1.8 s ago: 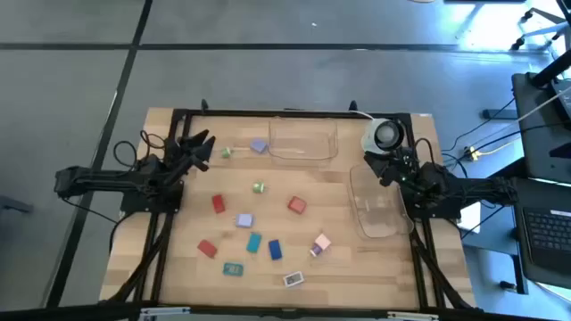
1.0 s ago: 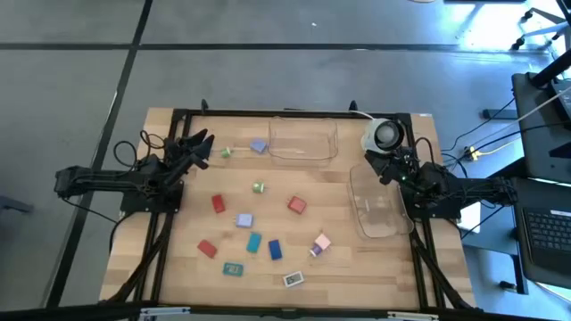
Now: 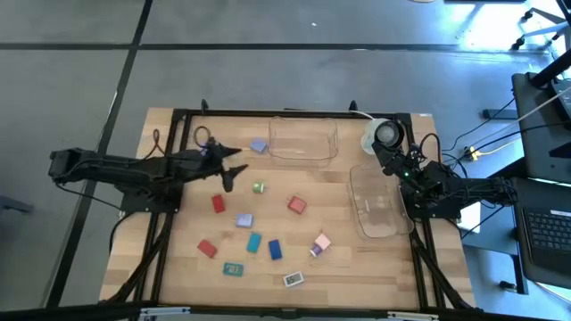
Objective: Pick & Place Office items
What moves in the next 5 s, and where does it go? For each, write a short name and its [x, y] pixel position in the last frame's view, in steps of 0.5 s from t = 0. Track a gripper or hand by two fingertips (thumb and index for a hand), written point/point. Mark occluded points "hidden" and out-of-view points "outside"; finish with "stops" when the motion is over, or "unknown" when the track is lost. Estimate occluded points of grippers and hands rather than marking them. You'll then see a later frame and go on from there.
green and white small bottle: [259, 187] [259, 187] [259, 187] [259, 187] [261, 186] [283, 165] [302, 142] [299, 139] hidden hidden hidden
robot's left gripper: [244, 152]/[250, 166] [264, 173]/[266, 189] [268, 184]/[267, 199] [262, 183]/[261, 197] [262, 187]/[261, 195] [298, 165]/[298, 174] [311, 132]/[313, 142] [303, 126]/[308, 133] [298, 134]/[304, 139] [299, 136]/[304, 142] [299, 137]/[304, 145]

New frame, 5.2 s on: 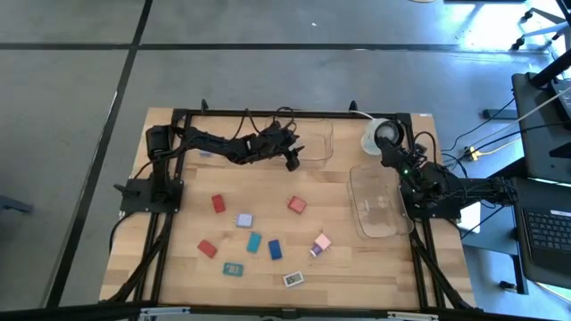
green and white small bottle: hidden hidden [227, 152] [227, 152] hidden hidden hidden [270, 108] [277, 113] [286, 120] [294, 127]
robot's left gripper: [299, 137]/[304, 147] [287, 107]/[296, 118] [240, 129]/[248, 137] [228, 146]/[235, 154] [223, 152]/[229, 161] [227, 152]/[231, 156] [258, 134]/[261, 139] [277, 103]/[279, 112] [276, 99]/[279, 109] [280, 103]/[282, 112] [297, 124]/[301, 131]

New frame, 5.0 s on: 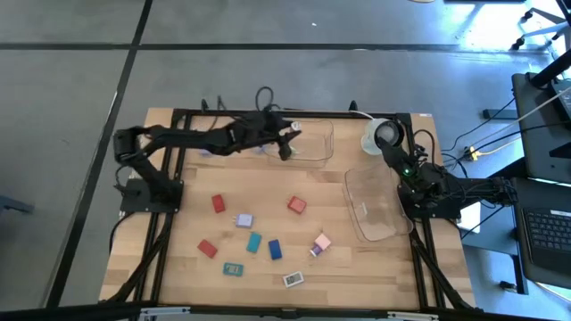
green and white small bottle: [294, 127] [290, 133] [286, 136] hidden hidden [269, 146] stops
robot's left gripper: [297, 124]/[301, 131] [290, 133]/[293, 139] [288, 135]/[292, 142] [289, 137]/[292, 144] [286, 142]/[288, 148] [288, 137]/[292, 146] [247, 106]/[257, 112] [207, 138]/[220, 140] [200, 151]/[213, 151] [204, 147]/[217, 146] [200, 146]/[213, 144]

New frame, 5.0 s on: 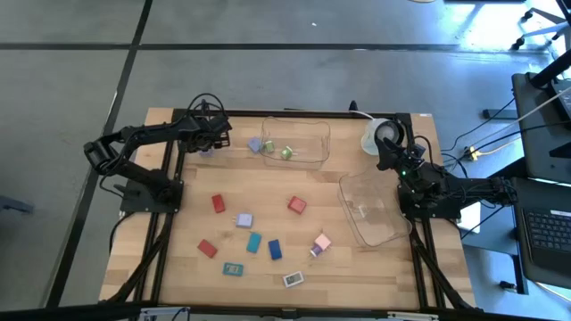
purple wall charger: [206, 148] [206, 148] hidden hidden [239, 111] [253, 107] [270, 111] [291, 125] [295, 129] [299, 132] [301, 133]
robot's left gripper: [200, 146]/[213, 144] [196, 144]/[213, 142] [198, 151]/[215, 150] [201, 151]/[212, 151] [216, 126]/[226, 128] [257, 106]/[260, 114] [275, 111]/[276, 121] [293, 125]/[296, 134] [296, 128]/[301, 137] [297, 133]/[305, 139] [297, 132]/[305, 139]

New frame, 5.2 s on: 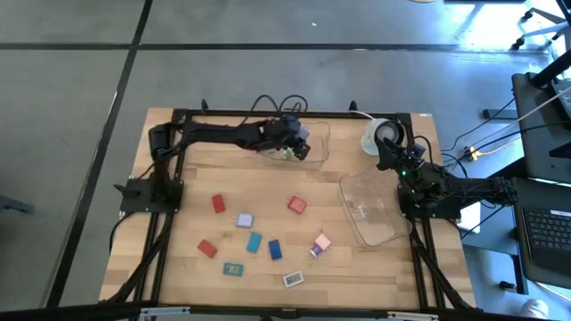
purple wall charger: [302, 134] [298, 138] [298, 140] [300, 146] [300, 146] [301, 146] [305, 145] stops
robot's left gripper: [296, 135]/[304, 141] [292, 140]/[301, 146] [292, 140]/[301, 146] [295, 137]/[306, 144] [288, 116]/[294, 130] [249, 130]/[252, 145] [260, 129]/[264, 143] [261, 130]/[262, 145] [259, 143]/[255, 156] stops

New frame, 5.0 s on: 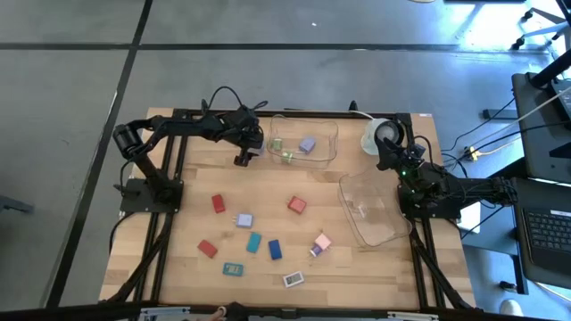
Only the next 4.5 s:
purple wall charger: [256, 147] [256, 146] [256, 145] [256, 146] [256, 146] [256, 145] [256, 143] [250, 119] [268, 119] [284, 120]
human hand: [221, 319]/[223, 309] [221, 318]/[222, 307] [220, 315]/[221, 303] [221, 314]/[221, 302] [217, 314]/[221, 302] [209, 315]/[219, 300] [208, 316]/[213, 303] outside outside outside
robot's left gripper: [262, 142]/[259, 155] [261, 141]/[257, 154] [263, 135]/[261, 148] [263, 135]/[260, 151] [260, 138]/[255, 153] [259, 141]/[256, 154] [255, 140]/[255, 149] [251, 114]/[256, 124] [274, 107]/[279, 118] [286, 115]/[291, 127]

